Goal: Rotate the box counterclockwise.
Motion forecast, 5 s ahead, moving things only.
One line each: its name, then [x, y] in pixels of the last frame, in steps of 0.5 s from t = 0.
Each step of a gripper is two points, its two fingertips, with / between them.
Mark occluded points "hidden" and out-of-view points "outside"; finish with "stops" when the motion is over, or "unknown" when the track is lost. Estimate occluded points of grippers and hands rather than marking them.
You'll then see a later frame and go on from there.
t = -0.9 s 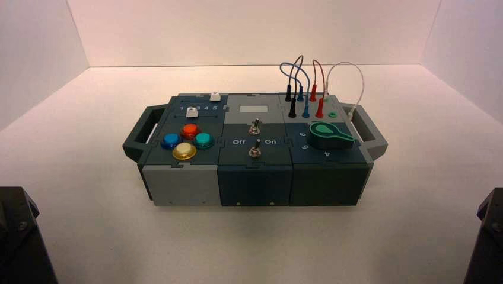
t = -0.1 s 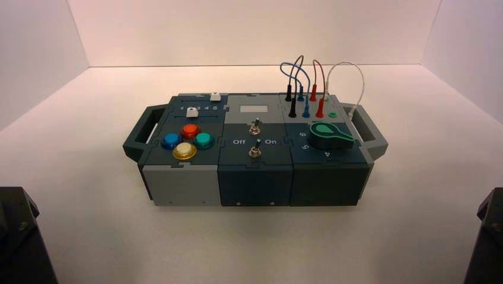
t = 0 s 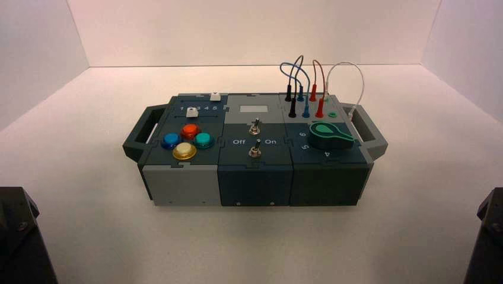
control box with buttons, switches and wires: [255, 147] [255, 147] [255, 147] [255, 147] [255, 147] [255, 147] [255, 147] [252, 144] [243, 141] [236, 139] [234, 136]
robot's left gripper: outside outside [185, 30]/[185, 30] [196, 57]/[197, 57] [200, 74]/[200, 74] [203, 84]/[203, 84] [208, 98]/[209, 98] [202, 102]/[202, 102] [198, 97]/[198, 98] [198, 98]/[198, 98] [194, 103]/[194, 103]
robot's right gripper: outside [356, 8]/[357, 8] [342, 101]/[342, 101] [326, 144]/[326, 144] [321, 171]/[322, 171] [328, 194]/[329, 194] [325, 198]/[325, 198] [341, 174]/[342, 174] [323, 152]/[324, 152] [326, 149]/[327, 149] [322, 132]/[322, 132]

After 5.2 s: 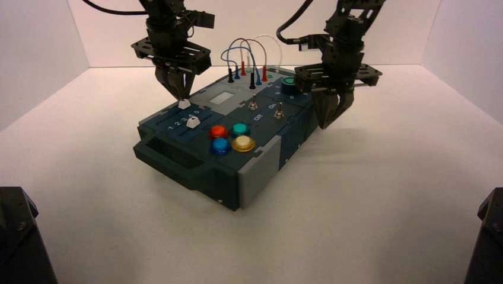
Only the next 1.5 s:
control box with buttons, switches and wires: [233, 134] [242, 131] [251, 129] [257, 127]
robot's left gripper: [192, 105]/[192, 105] [190, 112]/[190, 113] [194, 101]/[194, 102] [164, 35]/[164, 35]
robot's right gripper: [318, 125]/[318, 125] [304, 106]/[304, 106] [306, 82]/[307, 82] [327, 56]/[327, 56]

